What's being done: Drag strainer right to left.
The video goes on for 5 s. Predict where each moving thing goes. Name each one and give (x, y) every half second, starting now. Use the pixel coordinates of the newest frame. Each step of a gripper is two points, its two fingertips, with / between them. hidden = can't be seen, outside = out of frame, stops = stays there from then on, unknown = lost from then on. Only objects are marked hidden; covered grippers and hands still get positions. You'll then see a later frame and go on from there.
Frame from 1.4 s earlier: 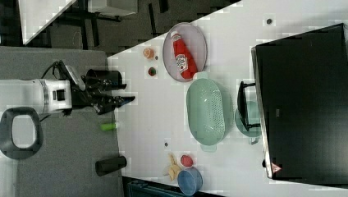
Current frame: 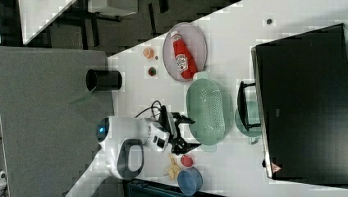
green oval strainer: (206, 112) (206, 112) (202, 111) (198, 111) (190, 112) (181, 113) (173, 113) (165, 114) (156, 116) (147, 119) (145, 120)
black two-finger gripper: (195, 122)/(201, 144) (196, 102)/(202, 124) (196, 102)/(201, 123) (197, 104)/(201, 125) (189, 106)/(192, 126) (179, 107)/(181, 126) (172, 107)/(175, 126) (166, 108)/(168, 126) (157, 109)/(158, 127) (148, 113)/(149, 130) (148, 113)/(149, 129)

